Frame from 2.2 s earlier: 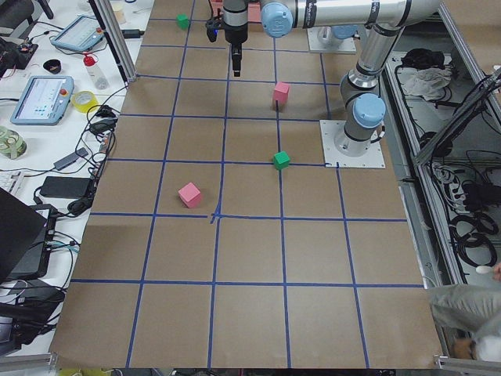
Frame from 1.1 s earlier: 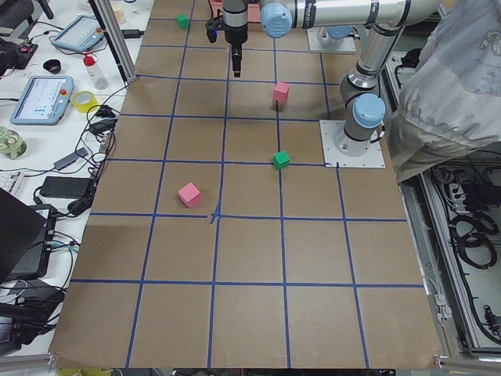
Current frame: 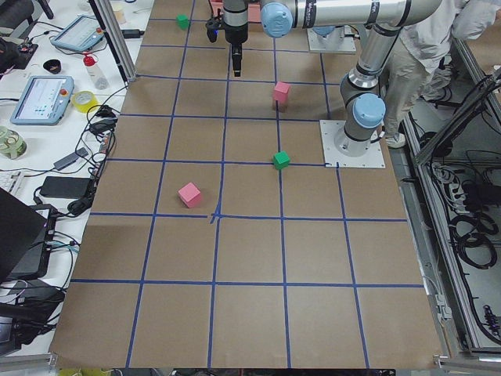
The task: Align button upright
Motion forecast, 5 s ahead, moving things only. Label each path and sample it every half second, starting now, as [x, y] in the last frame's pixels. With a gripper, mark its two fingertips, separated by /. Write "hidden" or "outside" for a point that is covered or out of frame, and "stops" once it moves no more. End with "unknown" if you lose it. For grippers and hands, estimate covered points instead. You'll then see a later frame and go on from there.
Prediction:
robot's right gripper: outside [237, 4]/outside [238, 7]/outside [239, 9]/outside [239, 9]/[239, 2] [238, 3]/outside outside outside [221, 33]/[221, 28] [223, 69]/[222, 64] [224, 80]/[223, 76]

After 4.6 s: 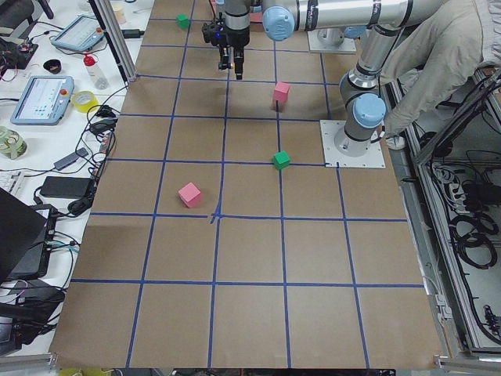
yellow-capped black push button: [225, 66] [226, 71] [227, 76] [228, 81] stops
robot's left gripper: [239, 80]/[239, 65] [239, 80]/[239, 65] [239, 79]/[239, 63] [237, 79]/[237, 63] [234, 84]/[234, 69] [227, 86]/[229, 72] [229, 87]/[230, 72] [228, 89]/[230, 75] [229, 90]/[230, 76] [229, 89]/[230, 76] [230, 87]/[230, 81]
robot's right gripper: [223, 72]/[222, 67] [224, 81]/[223, 76] [224, 81]/[223, 75] [220, 60]/[217, 49] [226, 9]/outside outside outside outside stops

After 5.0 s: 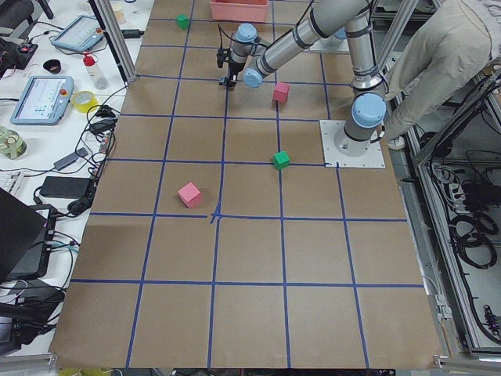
robot's left gripper: [230, 86]/[230, 81] [231, 82]/[230, 76] [232, 68]/[228, 63] [235, 65]/[230, 63] [235, 65]/[229, 63] [235, 68]/[229, 66] [237, 71]/[226, 69] [237, 77]/[220, 74] [224, 82]/[207, 76] [210, 97]/[198, 82] [207, 81]/[204, 64]

